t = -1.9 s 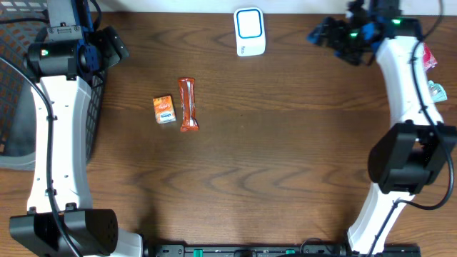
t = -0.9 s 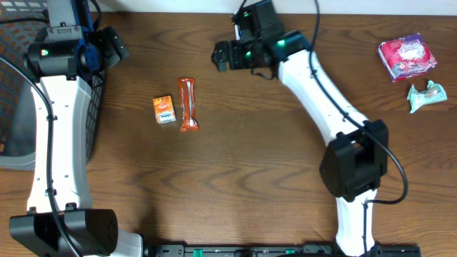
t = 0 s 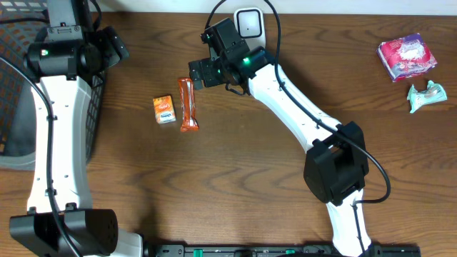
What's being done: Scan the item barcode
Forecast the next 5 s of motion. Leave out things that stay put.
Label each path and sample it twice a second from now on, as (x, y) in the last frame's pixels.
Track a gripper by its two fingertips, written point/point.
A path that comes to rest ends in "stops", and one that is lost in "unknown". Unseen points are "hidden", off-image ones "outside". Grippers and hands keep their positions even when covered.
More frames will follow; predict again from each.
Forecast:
red-orange candy bar: (188, 104) (188, 104) (188, 104) (188, 104) (188, 104) (188, 104) (191, 104) (197, 102) (199, 101) (200, 102) (203, 103)
robot's right gripper: (191, 75)/(223, 68) (189, 74)/(221, 67) (187, 73)/(214, 67) (176, 93)/(198, 86) (171, 99)/(189, 93) (176, 98)/(193, 93) (188, 100)/(203, 95) (200, 97)/(218, 92) (191, 93)/(210, 89) (189, 99)/(207, 95) (202, 99)/(221, 95)

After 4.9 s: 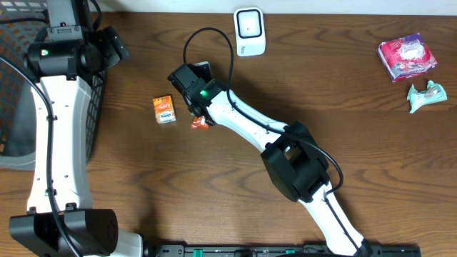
red-orange candy bar: (202, 103) (206, 103) (208, 104) (209, 105) (212, 104) (220, 105) (229, 105) stops
robot's right gripper: (199, 99)/(218, 95) (197, 93)/(217, 88) (192, 96)/(207, 90) (200, 103)/(210, 98) (210, 96)/(210, 96) (217, 92)/(217, 92) (232, 94)/(240, 101) (260, 70)/(271, 69) (221, 92)/(235, 82) (219, 98)/(232, 86) (220, 110)/(230, 101)

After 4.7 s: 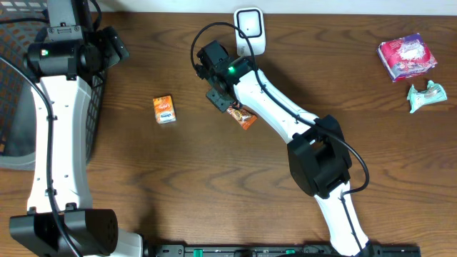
red-orange candy bar: (233, 105) (232, 104) (232, 102) (235, 91) (243, 66) (252, 41) (257, 33) (273, 37) (337, 50) (363, 58) (366, 63)
robot's right gripper: (218, 102)/(231, 90) (223, 112)/(230, 105) (228, 105)/(228, 105) (228, 79)/(228, 79) (239, 25)/(239, 25) (253, 19)/(253, 19) (253, 32)/(253, 32) (278, 33)/(278, 33) (349, 48)/(349, 48) (371, 55)/(396, 55) (348, 50)/(348, 50)

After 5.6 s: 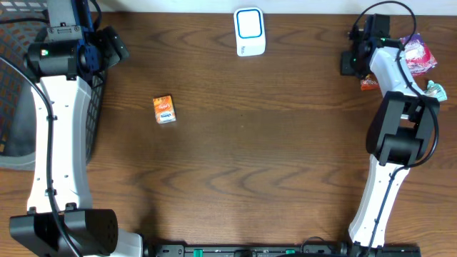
red-orange candy bar: (366, 64) (377, 66) (383, 68) hidden (383, 68) stops
small orange tissue pack: (164, 109) (164, 109) (164, 109) (164, 109) (164, 109) (164, 109) (164, 109) (164, 110) (171, 104) (187, 91) (192, 86)
robot's right gripper: (349, 67)/(349, 67) (372, 67)/(372, 67) (358, 28)/(376, 31) (249, 34)/(268, 31) (178, 65)/(196, 61) (160, 102)/(178, 99) (164, 106)/(181, 105) (163, 111)/(175, 110) (169, 113)/(169, 113) (193, 91)/(193, 91) (196, 90)/(196, 90)

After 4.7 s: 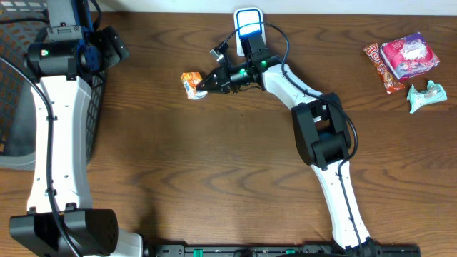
small orange tissue pack: (193, 85) (191, 87) (193, 77) (258, 7) hidden hidden hidden hidden (426, 82) stops
robot's right gripper: (198, 89)/(198, 89) (196, 89)/(196, 89) (199, 78)/(199, 78) (266, 5)/(266, 5) (263, 16)/(263, 16) (259, 21)/(259, 21) (315, 6)/(315, 6) (409, 45)/(411, 45) (426, 58)/(445, 66) (408, 59)/(445, 73) (387, 37)/(433, 52)

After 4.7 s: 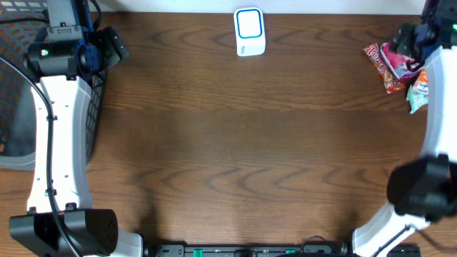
robot's right gripper: (403, 38)/(443, 54) (365, 53)/(411, 63) (324, 112)/(366, 115) (318, 126)/(358, 128) (314, 130)/(354, 132) (317, 137)/(353, 139) (324, 142)/(359, 143) (327, 145)/(362, 146) (334, 144)/(371, 146) (341, 143)/(378, 147) (340, 143)/(378, 147)

